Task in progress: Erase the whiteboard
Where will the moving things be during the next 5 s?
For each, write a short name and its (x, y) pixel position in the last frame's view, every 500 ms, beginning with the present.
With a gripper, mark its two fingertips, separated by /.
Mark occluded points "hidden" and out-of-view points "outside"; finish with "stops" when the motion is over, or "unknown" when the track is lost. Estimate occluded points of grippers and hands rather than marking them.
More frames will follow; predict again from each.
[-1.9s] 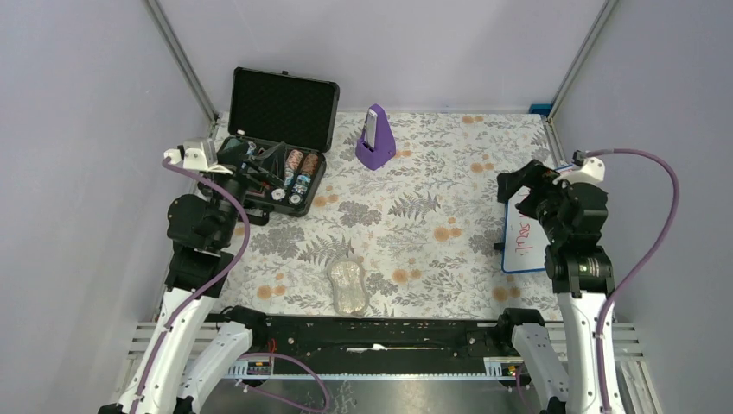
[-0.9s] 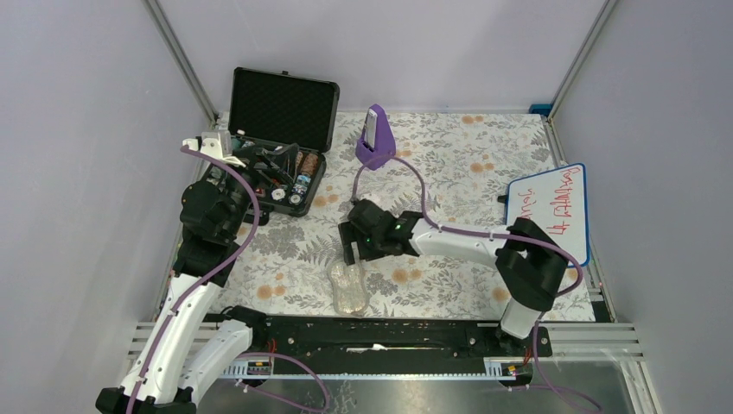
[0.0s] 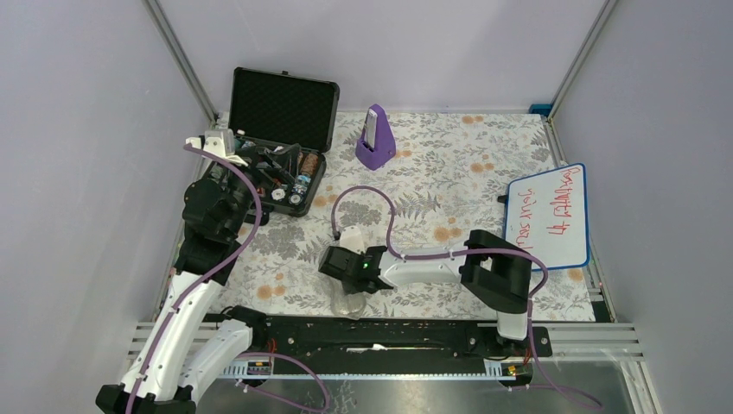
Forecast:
silvery sponge pad: (348, 287) (364, 270) (369, 266) (371, 265) (373, 266) (375, 266) hidden hidden hidden hidden hidden
robot's left gripper: (265, 144)/(298, 144) (267, 144)/(301, 145) (269, 144)/(302, 145) (269, 144)/(302, 145) (269, 144)/(302, 145) (269, 144)/(302, 145) (273, 145)/(306, 146) (311, 152)/(340, 156) (426, 229)/(445, 243) (469, 235)/(480, 250) (490, 241)/(496, 256)
robot's right gripper: (350, 283)/(358, 281) (372, 262)/(372, 262) (365, 268)/(397, 259) (350, 263)/(377, 265) (347, 265)/(373, 271) (366, 270)/(375, 272) (388, 260)/(388, 260) (466, 205)/(466, 205) (519, 208)/(519, 208) (528, 210)/(528, 210) (527, 205)/(527, 205)

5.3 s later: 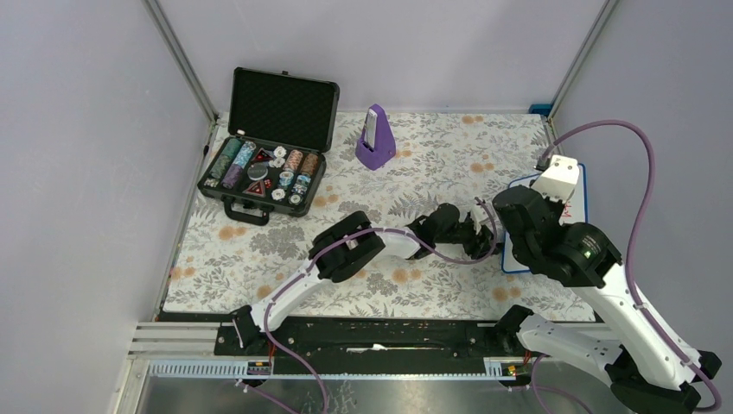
silvery sponge pad: hidden hidden hidden (503, 230) (498, 228) (485, 227) (489, 217) (484, 219) (483, 214) (497, 206) (485, 216)
blue-framed whiteboard: (546, 220) (546, 220) (530, 216) (504, 210) (494, 208) (494, 208) (491, 204) (488, 201) stops
robot's left gripper: (494, 238)/(499, 250) (501, 246)/(504, 255) (493, 249)/(494, 253) (461, 247)/(463, 250) (459, 245)/(461, 249) (458, 244)/(460, 248) (456, 241)/(458, 245) (454, 238)/(456, 242) (455, 236)/(457, 239) (442, 228)/(459, 251) (406, 194)/(424, 218)
robot's right gripper: (532, 203)/(532, 203) (533, 204)/(533, 204) (531, 207)/(531, 207) (500, 214)/(500, 214) (511, 218)/(511, 218) (480, 228)/(480, 228) (483, 204)/(483, 204) (489, 220)/(489, 220) (461, 224)/(461, 224) (497, 194)/(497, 194) (476, 219)/(476, 219)

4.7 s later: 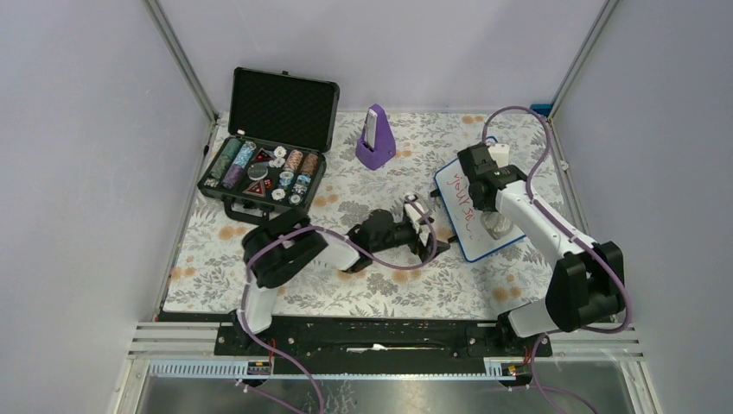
silvery sponge pad: (498, 210) (474, 220) (467, 220) (472, 213) (480, 195) (478, 199) (458, 210) (476, 190) (455, 205) (478, 176) (460, 193)
robot's left gripper: (434, 219)/(449, 244) (370, 185)/(393, 201) (342, 176)/(370, 185) stops
robot's right gripper: (495, 206)/(495, 206) (457, 229)/(457, 229) (489, 188)/(489, 188) (471, 210)/(471, 210) (460, 202)/(460, 202) (474, 197)/(474, 197) (450, 208)/(450, 208) (477, 186)/(477, 186) (443, 208)/(443, 208) (477, 166)/(477, 166) (450, 199)/(450, 199)

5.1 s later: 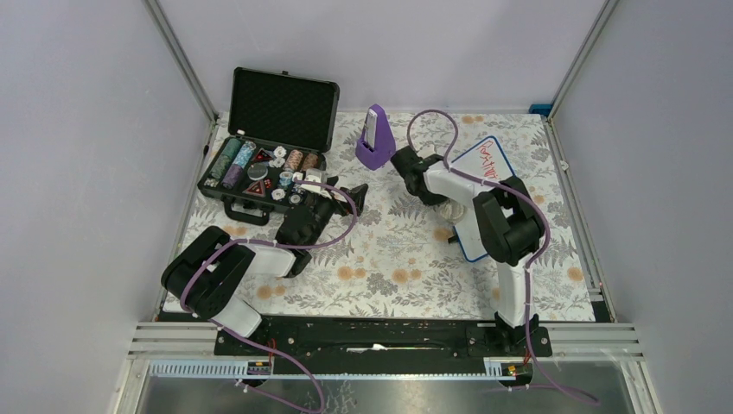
silvery sponge pad: (454, 199) (453, 185) (441, 191) (455, 169) (459, 167) (443, 180) (456, 172) (443, 182) (444, 183) (446, 182) (462, 190)
robot's right gripper: (448, 199)/(448, 199) (477, 151)/(477, 151) (448, 195)/(448, 195) (455, 160)/(455, 160) (459, 172)/(459, 172) (441, 172)/(441, 172) (474, 162)/(474, 162) (443, 187)/(443, 187) (465, 154)/(465, 154) (460, 171)/(460, 171) (461, 188)/(461, 188)

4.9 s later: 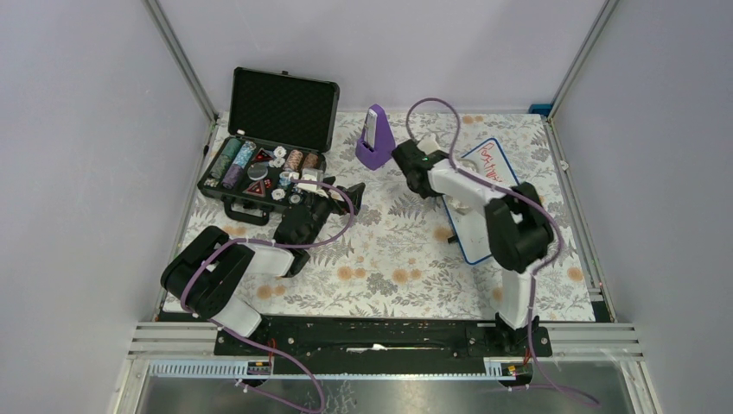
silvery sponge pad: (462, 186) (468, 214) (474, 232) (476, 208) (479, 217) (458, 204) (483, 197) (495, 189) (491, 180) stops
robot's right gripper: (456, 187)/(456, 187) (496, 232)/(496, 232) (462, 237)/(462, 237) (466, 208)/(466, 208) (478, 217)/(478, 217) (450, 206)/(450, 206) (507, 185)/(507, 185) (472, 199)/(472, 199) (499, 163)/(499, 163) (485, 179)/(485, 179) (470, 177)/(470, 177)

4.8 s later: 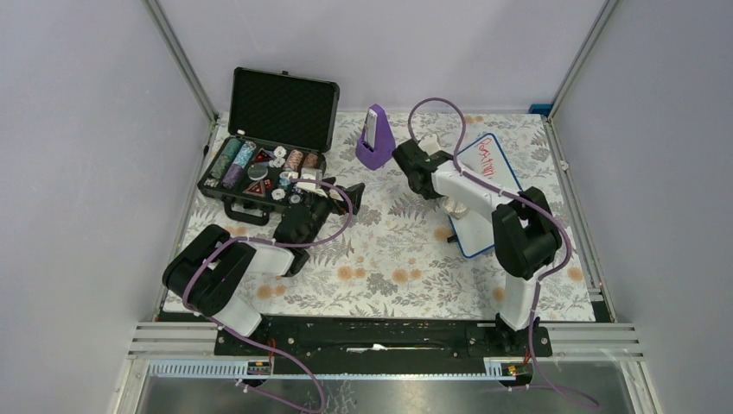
silvery sponge pad: (463, 190) (520, 175) (491, 179) (505, 164) (468, 189) (486, 177) (489, 170) (485, 168) (474, 173) (487, 153) (471, 170)
robot's right gripper: (450, 190)/(450, 190) (513, 175)/(513, 175) (461, 196)/(461, 196) (502, 159)/(502, 159) (462, 189)/(462, 189) (495, 163)/(495, 163) (466, 183)/(466, 183) (491, 155)/(491, 155) (474, 170)/(474, 170) (471, 159)/(471, 159) (475, 168)/(475, 168)

